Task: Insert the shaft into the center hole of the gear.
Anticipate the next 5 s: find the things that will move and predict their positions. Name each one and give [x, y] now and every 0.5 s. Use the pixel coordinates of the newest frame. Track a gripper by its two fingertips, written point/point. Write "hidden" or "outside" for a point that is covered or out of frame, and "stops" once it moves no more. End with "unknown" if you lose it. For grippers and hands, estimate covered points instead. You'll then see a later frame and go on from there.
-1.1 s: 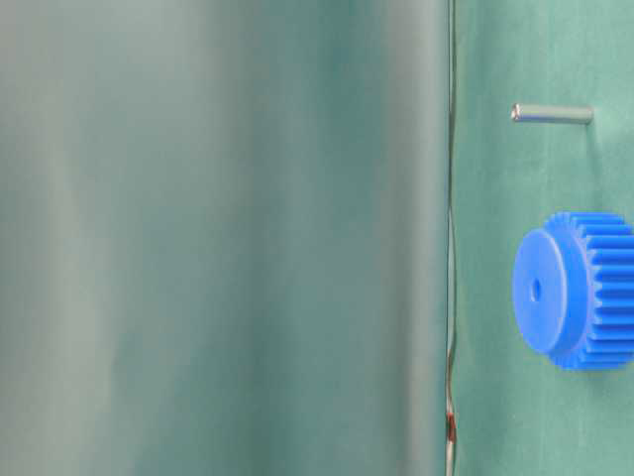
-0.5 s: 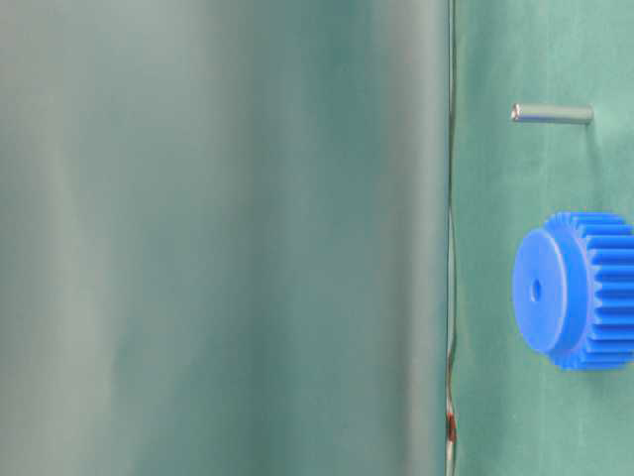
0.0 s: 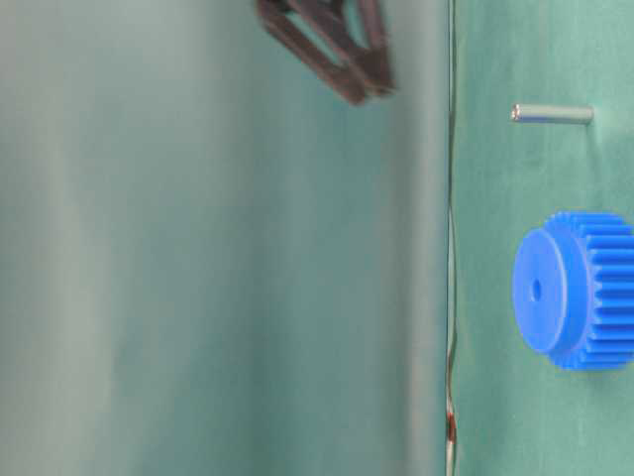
silver metal shaft: [553, 114] [553, 114] [553, 114] [517, 116] [471, 139] [446, 191] [472, 239] [498, 286] [497, 289] [495, 291] [493, 293]
black robot gripper: [384, 93]/[359, 101] [461, 105]/[436, 108] [537, 117]/[513, 115] [498, 119]/[484, 115] [449, 142]/[442, 137] [423, 194]/[417, 188] [450, 242]/[444, 236] [477, 291]/[471, 283] [476, 293]/[470, 285] stops

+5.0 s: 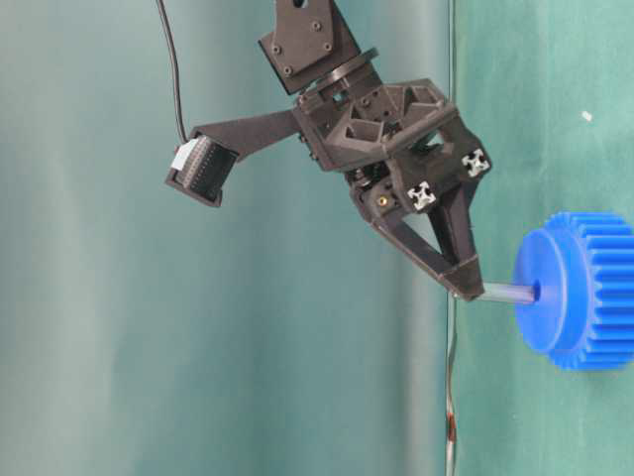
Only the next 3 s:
silver metal shaft: [493, 293] [493, 291] [493, 290] [497, 292] [521, 288] [537, 290] hidden
black robot gripper: [474, 297]/[468, 288] [473, 295]/[467, 286] [472, 295]/[466, 286] [475, 296]/[469, 288] [499, 293]/[494, 284] [519, 295]/[510, 286] [531, 295]/[512, 286]

